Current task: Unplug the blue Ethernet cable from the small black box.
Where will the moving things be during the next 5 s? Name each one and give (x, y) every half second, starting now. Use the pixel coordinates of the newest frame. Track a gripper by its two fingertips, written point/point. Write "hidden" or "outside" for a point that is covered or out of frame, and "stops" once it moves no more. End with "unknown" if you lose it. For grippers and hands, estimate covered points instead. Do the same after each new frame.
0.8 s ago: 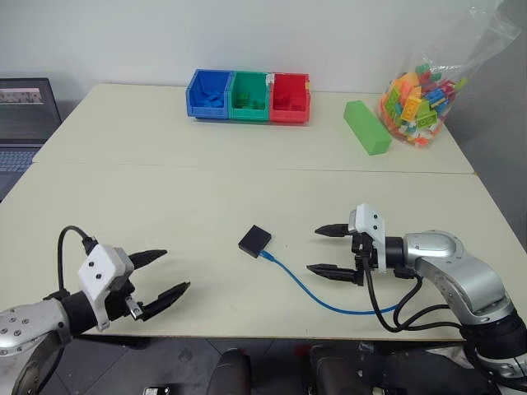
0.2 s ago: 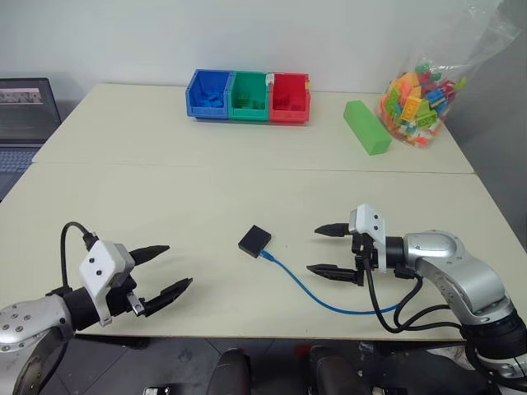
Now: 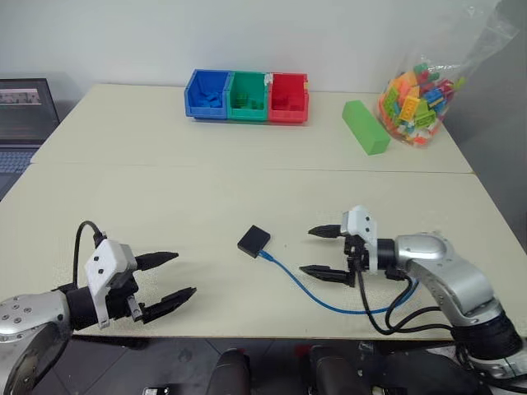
small black box: (254, 241) (254, 241) (253, 241) (252, 204) (236, 207) (231, 209) (234, 217) (238, 226) stops
blue Ethernet cable: (359, 312) (359, 312) (358, 311) (359, 271) (354, 261) (352, 259) (354, 265) (356, 272) stops
left gripper: (179, 254)/(196, 289) (184, 255)/(197, 294) (184, 249)/(197, 285) (205, 215)/(221, 239) (227, 207)/(234, 222) (233, 210)/(238, 220) (237, 217)/(242, 227) (241, 224)/(245, 235) stops
right gripper: (308, 232)/(299, 268) (274, 239)/(261, 271) (268, 246)/(263, 258) (271, 208)/(270, 215) (257, 208)/(258, 217) (253, 210)/(255, 219) (259, 218)/(261, 236) (267, 223)/(265, 246) (261, 226)/(256, 243) (256, 228)/(250, 242) (261, 227)/(256, 239)

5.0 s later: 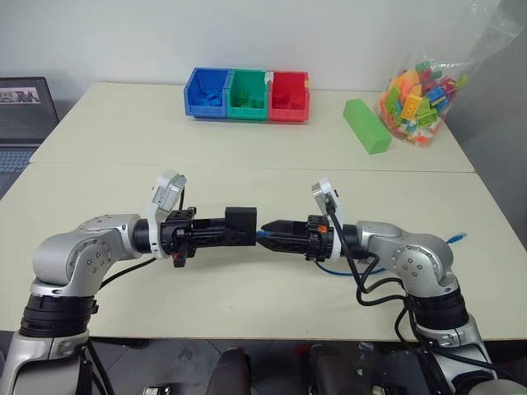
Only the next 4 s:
small black box: (240, 226) (241, 226) (241, 228) (233, 229) (222, 216) (206, 195) (187, 181) (185, 190) (183, 199)
blue Ethernet cable: (357, 274) (357, 274) (358, 276) (367, 275) (384, 263) (390, 258) (395, 254) stops
left gripper: (243, 224)/(246, 235) (243, 224)/(247, 235) (244, 225)/(247, 237) (235, 226)/(239, 237) (223, 214)/(229, 225) (205, 192)/(215, 202) (184, 176)/(197, 186) (177, 188)/(198, 197) (169, 200)/(198, 209)
right gripper: (261, 227)/(256, 239) (262, 230)/(257, 238) (265, 233)/(259, 240) (291, 211)/(288, 216) (313, 180)/(308, 189) (296, 175)/(287, 197) (279, 175)/(264, 207) (278, 179)/(263, 211) (277, 183)/(263, 216)

